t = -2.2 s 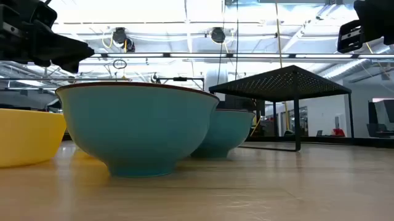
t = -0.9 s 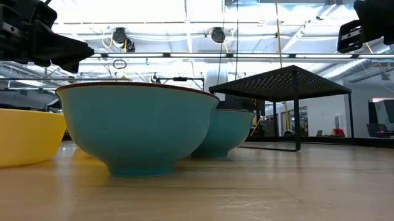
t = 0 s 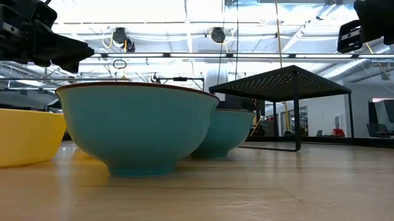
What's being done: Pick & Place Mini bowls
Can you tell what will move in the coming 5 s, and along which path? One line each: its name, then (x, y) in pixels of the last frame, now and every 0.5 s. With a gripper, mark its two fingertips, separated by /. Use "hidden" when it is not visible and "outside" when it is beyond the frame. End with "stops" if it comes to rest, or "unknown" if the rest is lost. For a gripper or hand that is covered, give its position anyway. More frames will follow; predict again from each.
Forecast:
robot's left gripper: (95, 51)/(87, 46) (95, 51)/(87, 46) (95, 51)/(87, 46) (95, 51)/(87, 46) (95, 51)/(87, 46) (95, 51)/(87, 46) (95, 44)/(87, 38) (100, 73)/(98, 66) (74, 117)/(79, 110) (66, 142)/(69, 142) (90, 108)/(95, 102)

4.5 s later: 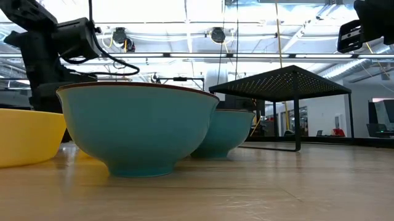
yellow mini bowl: hidden hidden hidden hidden hidden hidden (88, 135) (86, 135) (116, 91) (153, 42) (176, 27)
robot's left gripper: (66, 142)/(69, 142) (90, 108)/(95, 102) (107, 100)/(114, 95) (93, 118)/(98, 119) (85, 121)/(96, 121) (75, 126)/(92, 125) (56, 137)/(74, 138) (61, 137)/(67, 138) (119, 88)/(119, 88) (141, 30)/(141, 30) (169, 25)/(170, 25)
robot's right gripper: (362, 7)/(356, 10) (362, 7)/(356, 10) (362, 7)/(356, 10) (362, 7)/(356, 10) (362, 7)/(356, 10) (362, 7)/(356, 10) (362, 7)/(356, 10) (362, 7)/(356, 10) (362, 7)/(356, 10) (362, 7)/(356, 10) outside

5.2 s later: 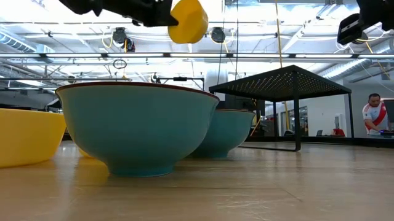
yellow mini bowl: (188, 21) (209, 29) (230, 17) (231, 15) (237, 13) (241, 23) (243, 26) (244, 22) (269, 50) (291, 73) (295, 77)
robot's left gripper: (177, 22)/(178, 22) (200, 23)/(200, 23) (216, 6)/(216, 6) (218, 2)/(218, 3) (215, 9)/(217, 9) (217, 13)/(230, 10) outside (184, 20)/(190, 8) (183, 25)/(189, 13) (183, 26)/(189, 12) (182, 30)/(189, 16)
robot's right gripper: outside (306, 10)/(306, 15) (255, 15)/(265, 19) (246, 20)/(257, 20) (255, 17)/(256, 17) (256, 23)/(256, 23) (269, 23)/(269, 23) (253, 20)/(253, 20) (280, 61)/(280, 61) (301, 76)/(301, 76) (303, 78)/(303, 78)

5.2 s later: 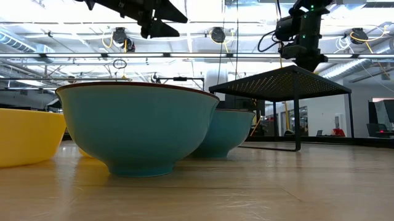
robot's left gripper: (181, 34)/(187, 21) (179, 39)/(185, 26) (180, 39)/(184, 24) (130, 56)/(134, 36) (84, 95)/(97, 92) (90, 129)/(102, 131) (92, 128)/(104, 131) (85, 137)/(101, 141) (88, 136)/(102, 138) (85, 134)/(98, 139) (84, 135)/(95, 138)
robot's right gripper: (303, 82)/(303, 82) (296, 77)/(301, 78) (272, 21)/(273, 31) outside outside outside outside outside outside outside outside

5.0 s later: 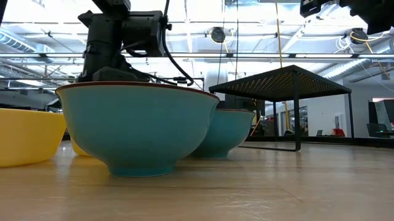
yellow mini bowl: (105, 139) (103, 138) (102, 138) (103, 131) (108, 101) (164, 31) (196, 16) (200, 20) (203, 23) (206, 27) (209, 28)
yellow mini bowl: (26, 137) (26, 137) (26, 137) (24, 137) (15, 136) stops
robot's left gripper: (84, 135)/(95, 138) (86, 136)/(91, 137) (88, 136)/(90, 137) (99, 137)/(101, 137) (98, 110)/(98, 110) (160, 16)/(160, 16) (188, 3)/(188, 3) (191, 5)/(191, 5) (193, 1)/(193, 2) outside/(200, 0) outside
robot's right gripper: outside outside outside outside outside outside (249, 10)/(251, 16) (221, 16)/(228, 16) (224, 18)/(231, 16) (229, 19)/(229, 19) (228, 25)/(228, 25)

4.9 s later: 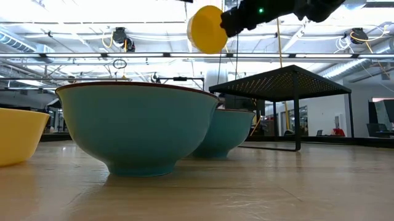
yellow mini bowl: (208, 29) (218, 27) (252, 44) (280, 51) (282, 40) (280, 35) (259, 26) (231, 6) hidden (262, 16) (278, 48)
robot's left gripper: outside (170, 4)/outside (157, 14)/(160, 3) (157, 14)/outside stops
robot's right gripper: (227, 25)/(227, 25) (232, 20)/(232, 20) (265, 49)/(265, 50) (292, 52)/(292, 52) (293, 41)/(293, 41) (294, 39)/(294, 39) (267, 29)/(267, 29) (242, 6)/(242, 6) outside (276, 22)/(276, 22) (293, 55)/(293, 55)

